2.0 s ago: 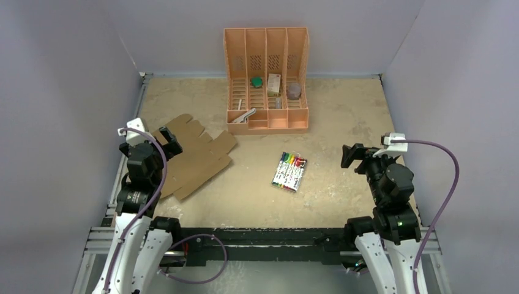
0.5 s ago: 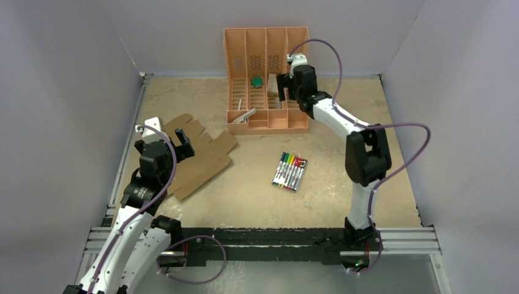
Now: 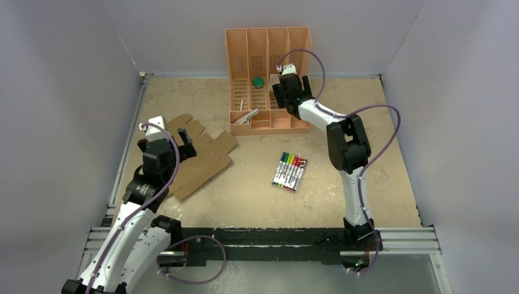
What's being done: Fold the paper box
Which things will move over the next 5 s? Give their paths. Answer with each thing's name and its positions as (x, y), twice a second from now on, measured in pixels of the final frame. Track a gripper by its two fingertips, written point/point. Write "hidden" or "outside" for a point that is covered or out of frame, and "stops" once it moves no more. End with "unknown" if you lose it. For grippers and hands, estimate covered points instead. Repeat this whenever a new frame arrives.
brown cardboard box blank: (189, 157) (189, 157) (189, 157) (189, 157) (189, 157) (189, 157) (189, 157) (189, 157) (189, 157) (189, 157) (218, 154)
orange desk organizer: (268, 83) (303, 85) (345, 87) (358, 88) stops
pack of colored markers: (289, 171) (289, 171) (289, 171) (289, 171) (289, 171) (296, 173) (309, 178) (348, 181) (356, 182) stops
robot's left gripper: (164, 146)/(190, 139) (166, 147)/(192, 140) (167, 147)/(193, 141) (168, 148)/(194, 141) (168, 148)/(194, 142) (169, 150)/(195, 144) (169, 151)/(195, 146) (169, 152)/(195, 146) (168, 153)/(193, 145) (174, 153)/(196, 143) (209, 151)/(228, 141)
robot's right gripper: (288, 99)/(308, 94) (325, 100)/(345, 100) (363, 107)/(383, 111) (371, 99)/(394, 102) (301, 123)/(324, 122) (259, 154)/(278, 154) (266, 170)/(286, 171) (318, 168)/(339, 177) (322, 162)/(343, 172) (306, 152)/(325, 155) (292, 154)/(310, 154)

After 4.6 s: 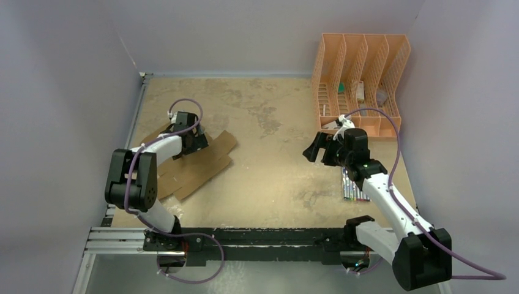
brown cardboard box blank: (189, 157) (228, 153) (242, 152) (241, 153) (240, 154) (245, 157) (249, 160) (248, 160) (249, 160) (253, 161) (253, 161)
robot's left gripper: (181, 154)/(202, 146) (228, 149)/(247, 139) (223, 117)/(245, 112) (200, 127)/(221, 126) (200, 136)/(221, 135) (206, 174)/(227, 169) (210, 168)/(232, 164) (203, 147)/(226, 145) (210, 155)/(231, 153) (218, 172)/(237, 167) (204, 156)/(225, 151)
robot's right gripper: (304, 152)/(323, 155) (289, 155)/(307, 154) (288, 161)/(304, 165) (274, 162)/(282, 166) (271, 158)/(272, 158) (271, 131)/(272, 131) (270, 128)/(278, 124) (292, 155)/(305, 156) (285, 153)/(295, 157) (283, 133)/(292, 134) (282, 125)/(295, 119)

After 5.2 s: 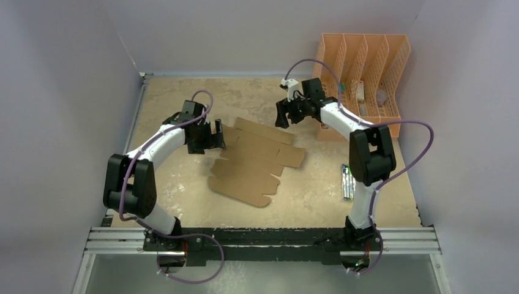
brown cardboard box blank: (253, 161) (253, 161) (254, 160) (257, 156) (261, 159) (263, 161) stops
robot's left gripper: (205, 152)/(225, 147) (209, 154)/(228, 149) (217, 159)/(234, 151) (215, 155)/(231, 148) (217, 148)/(230, 144) (224, 147)/(234, 141) (232, 148)/(241, 144) (239, 149)/(246, 146) (242, 149)/(248, 146) (229, 129)/(236, 125) (238, 118)/(242, 117)
robot's right gripper: (277, 124)/(288, 117) (270, 130)/(277, 124) (267, 132)/(268, 131) (272, 126)/(272, 126) (271, 128)/(271, 128) (272, 128)/(272, 128) (272, 130)/(272, 130) (274, 129)/(274, 129) (276, 136)/(276, 136) stops

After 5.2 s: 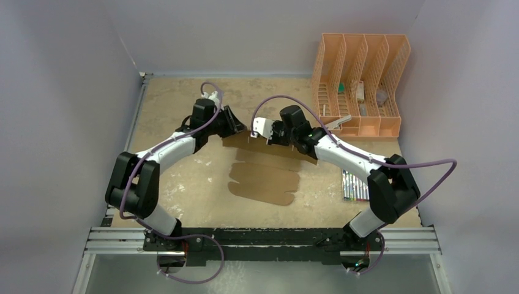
robot's left gripper: (242, 129)/(246, 127) (240, 140)/(244, 138) (212, 120)/(224, 120) (215, 116)/(229, 122) (221, 125)/(231, 130) (232, 134)/(234, 135) (238, 141)/(240, 141) (240, 146)/(243, 146) (240, 151)/(244, 150) (230, 151)/(237, 150) (198, 125)/(207, 124)
robot's right gripper: (274, 133)/(274, 133) (273, 133)/(273, 133) (272, 134)/(272, 134) (271, 135)/(271, 135) (271, 135)/(271, 135) (270, 134)/(270, 134) (268, 133)/(268, 133) (269, 139)/(269, 139) (270, 142)/(270, 142) stops

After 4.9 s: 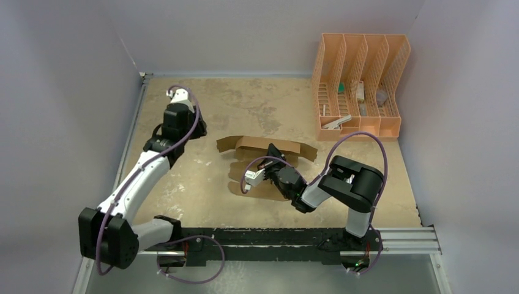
robot's left gripper: (197, 126)/(206, 125) (214, 136)/(222, 136) (229, 147)/(235, 147) (233, 153)/(238, 153) (232, 150)/(240, 151) (233, 146)/(241, 148) (236, 147)/(243, 148) (238, 145)/(245, 146) (239, 144)/(245, 145) (235, 144)/(239, 144) (234, 145)/(238, 144)
robot's right gripper: (269, 144)/(269, 144) (267, 145)/(267, 145) (266, 142)/(266, 142) (265, 142)/(265, 142) (265, 144)/(265, 144) (266, 144)/(266, 144) (265, 147)/(265, 147) (264, 149)/(264, 149) (263, 151)/(263, 151) stops

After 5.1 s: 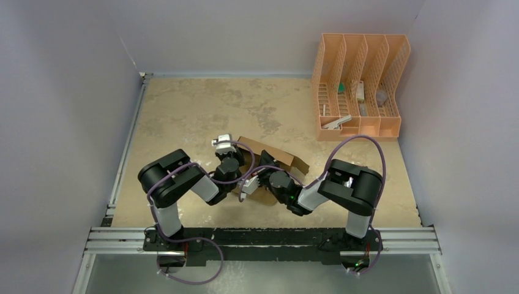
brown cardboard box blank: (260, 169) (257, 165) (253, 161) (251, 161) stops
robot's left gripper: (235, 144)/(239, 144) (223, 145)/(227, 144) (214, 147)/(226, 143) (208, 156)/(225, 150) (199, 150)/(220, 141) (211, 151)/(231, 143) (217, 152)/(237, 147) (219, 152)/(238, 147) (205, 148)/(227, 144) (206, 141)/(227, 137) (206, 144)/(227, 141)
robot's right gripper: (261, 152)/(261, 152) (261, 157)/(261, 151) (268, 159)/(273, 144) (286, 139)/(300, 123) (283, 130)/(296, 117) (276, 136)/(288, 122) (268, 134)/(282, 121) (266, 135)/(282, 121) (278, 129)/(296, 117) (279, 142)/(293, 137) (273, 144)/(280, 143)

